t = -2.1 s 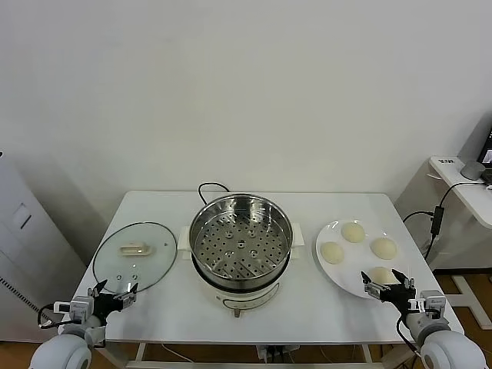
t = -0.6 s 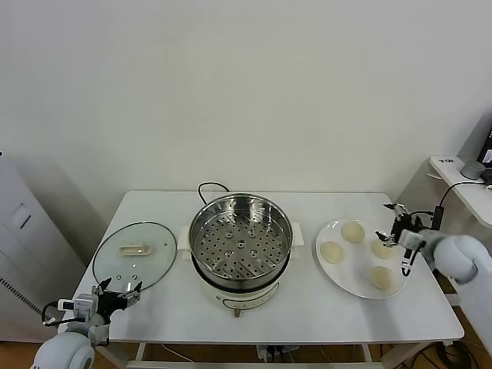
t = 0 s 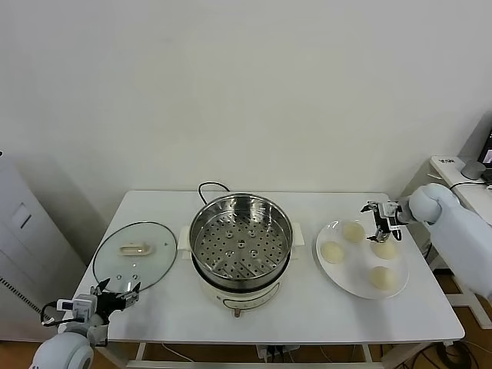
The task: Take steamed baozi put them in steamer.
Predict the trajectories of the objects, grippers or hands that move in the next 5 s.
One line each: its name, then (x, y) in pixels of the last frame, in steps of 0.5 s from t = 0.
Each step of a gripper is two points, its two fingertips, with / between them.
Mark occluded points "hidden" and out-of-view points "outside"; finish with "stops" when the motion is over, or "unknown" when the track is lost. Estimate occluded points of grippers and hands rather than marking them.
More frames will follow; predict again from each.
white baozi: (353, 232) (353, 232) (353, 232) (354, 226) (339, 204) (293, 178) (254, 194) (243, 213) (242, 221) stops
robot's right gripper: (361, 213)/(366, 238) (358, 216)/(363, 240) (353, 220)/(355, 239) (354, 222)/(356, 234) (332, 183)/(336, 196) (269, 173)/(280, 185) (237, 196)/(251, 202) (235, 216)/(250, 220) (231, 221)/(249, 225) (231, 208)/(258, 216) (279, 189)/(304, 206)

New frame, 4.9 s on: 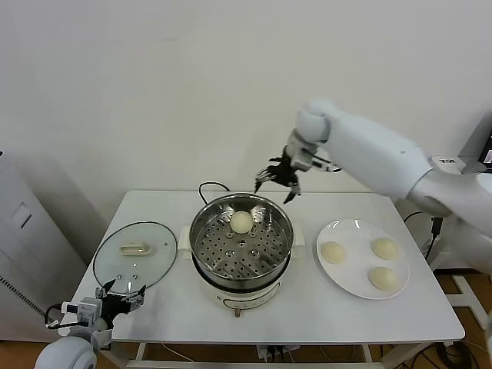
white baozi: (332, 252) (332, 252) (332, 252) (332, 252) (332, 252) (331, 251) (331, 248) (316, 219) (284, 196) (238, 208) (221, 229)
robot's right gripper: (268, 190)/(294, 204) (316, 195)/(333, 217) (327, 217)/(340, 240) (329, 231)/(340, 255) (328, 238)/(337, 260) (329, 244)/(334, 260) (329, 237)/(335, 252) (319, 202)/(325, 217) (270, 187)/(273, 203) (230, 208)/(232, 224) (220, 226)/(221, 241)

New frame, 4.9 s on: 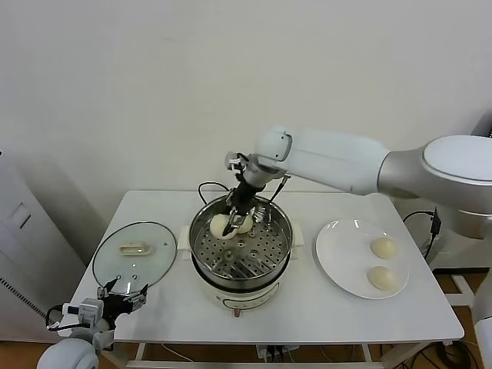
white baozi: (222, 227) (218, 239) stops
white baozi: (382, 278) (382, 278) (382, 278) (382, 278) (382, 278) (382, 278) (382, 278) (382, 277) (378, 272) (357, 250) (291, 234)
robot's right gripper: (221, 224)/(222, 239) (217, 234)/(218, 250) (222, 216)/(224, 242) (283, 194)/(291, 219) (348, 212)/(360, 237) (370, 240)/(383, 266) (377, 255)/(389, 282) (377, 265)/(387, 288) (376, 268)/(383, 284) (347, 227)/(354, 242) (265, 195)/(277, 209)

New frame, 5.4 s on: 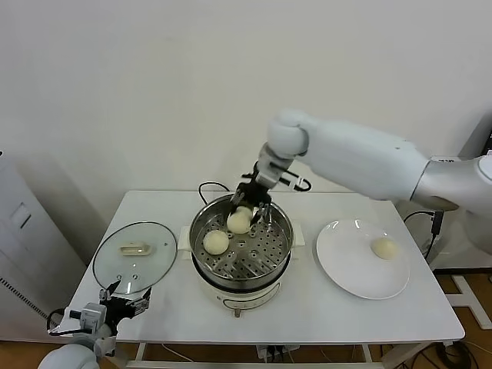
white baozi: (239, 221) (241, 247) (242, 267) stops
white baozi: (384, 248) (384, 248) (384, 248) (384, 248) (384, 248) (384, 248) (384, 248) (384, 248) (384, 248) (384, 247) (377, 229)
robot's right gripper: (227, 225)/(244, 233) (227, 259)/(247, 261) (229, 270)/(251, 269) (229, 237)/(260, 242) (295, 182)/(317, 202) (356, 191)/(371, 215) (377, 214)/(388, 238) (383, 230)/(393, 254) (383, 236)/(392, 259) (383, 241)/(388, 254) (378, 223)/(382, 236)

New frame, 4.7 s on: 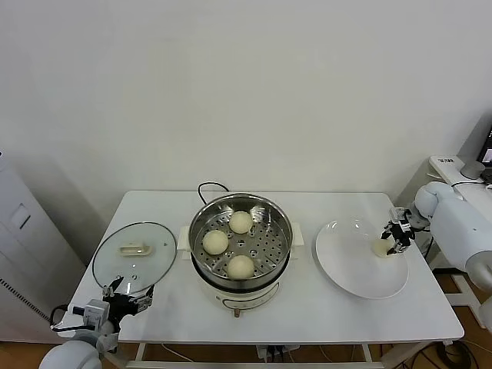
white baozi: (384, 246) (373, 218) (332, 198) (288, 200) (275, 220) (267, 234) (265, 244) stops
robot's left gripper: (124, 277)/(153, 284) (123, 277)/(153, 283) (124, 277)/(154, 283) (125, 276)/(155, 283) (124, 276)/(154, 282) (124, 276)/(154, 282) (123, 276)/(153, 282) (123, 273)/(153, 279) (121, 270)/(152, 276) (115, 266)/(146, 272) (102, 259)/(132, 269)
robot's right gripper: (383, 239)/(387, 252) (369, 209)/(372, 222) (328, 189)/(330, 204) (286, 195)/(287, 210) (277, 214)/(277, 230) (268, 228)/(269, 244) (266, 225)/(266, 251) (282, 185)/(275, 210) (326, 149)/(306, 166) (363, 161)/(337, 170) (384, 201)/(358, 204)

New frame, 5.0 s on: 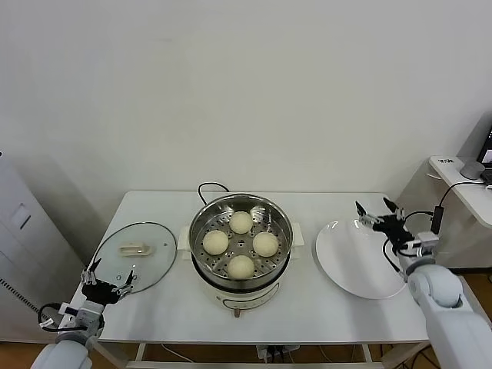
glass lid with cream handle: (135, 258) (135, 258) (135, 258) (135, 258) (135, 258) (133, 254) (122, 244) (134, 229) (153, 213) (184, 216) (204, 220)
robot's left gripper: (102, 259)/(132, 269) (103, 242)/(123, 259) (125, 241)/(132, 259) (129, 235)/(133, 252) (132, 226)/(135, 243) (134, 228)/(136, 238) (125, 225)/(125, 226) (115, 203)/(115, 205) (147, 185)/(148, 186) (183, 191)/(184, 192) (208, 194)/(208, 195)
robot's right gripper: (384, 201)/(358, 204) (384, 225)/(358, 225) (381, 231)/(355, 232) (378, 235)/(352, 236) (379, 236)/(354, 238) (383, 236)/(357, 237) (384, 235)/(359, 237) stops

